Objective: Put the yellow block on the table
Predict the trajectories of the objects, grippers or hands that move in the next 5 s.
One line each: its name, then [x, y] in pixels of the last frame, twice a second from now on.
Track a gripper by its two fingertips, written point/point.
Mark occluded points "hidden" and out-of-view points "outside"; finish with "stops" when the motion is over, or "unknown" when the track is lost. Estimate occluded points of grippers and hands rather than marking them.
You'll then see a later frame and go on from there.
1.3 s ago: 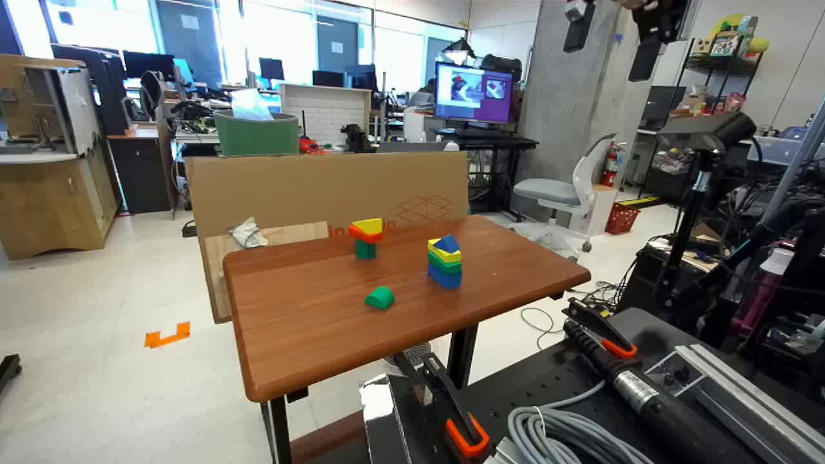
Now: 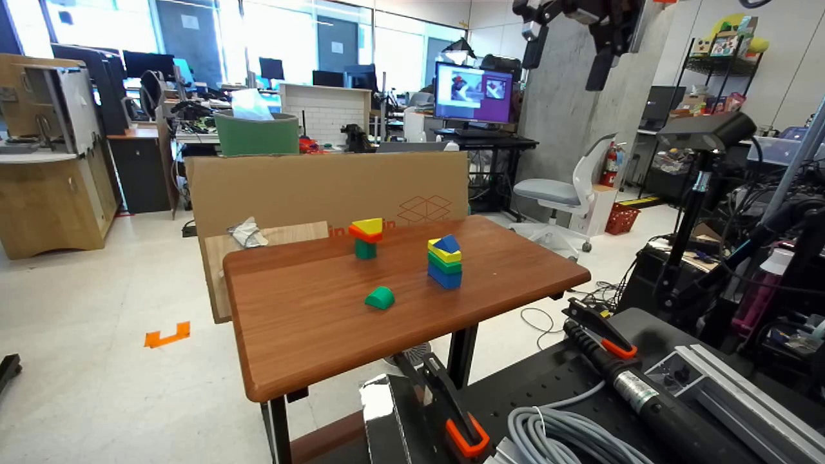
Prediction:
yellow block: [367, 226] [367, 226] [367, 226] [367, 226] [367, 226] [367, 226] [367, 226] [369, 224] [370, 221] [372, 218] [419, 205]
gripper: [592, 90]/[533, 71] [510, 108]/[454, 98] [452, 125]/[400, 122] [415, 153]/[363, 155] [398, 171]/[348, 174] [394, 190]/[345, 196] [401, 205]/[355, 215] [394, 223]/[358, 233] [382, 231]/[366, 236] [383, 225]/[368, 230] [429, 212]/[415, 217]

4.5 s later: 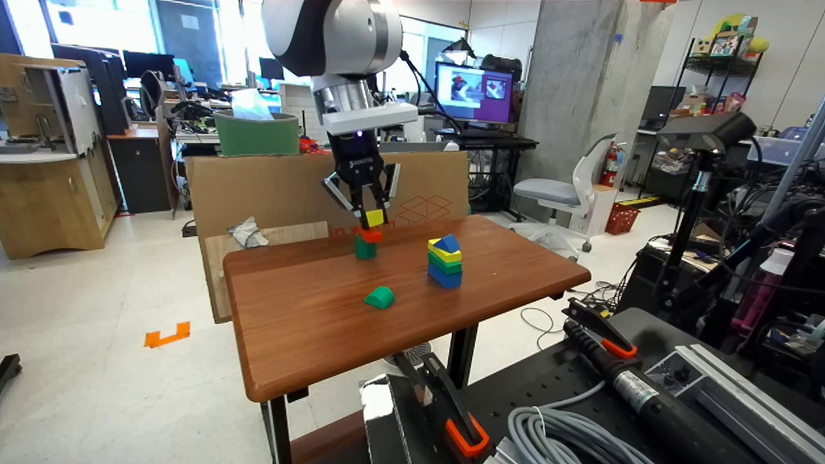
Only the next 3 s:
yellow block: [373, 218] [422, 205] [463, 207] [468, 223] [466, 230] [465, 237] [464, 242]
gripper: [384, 224]/[369, 229] [434, 212]/[419, 217] [476, 212]/[462, 217] [478, 231]/[465, 236] [474, 244]/[462, 248] [479, 235]/[454, 245] [482, 190]/[448, 200]

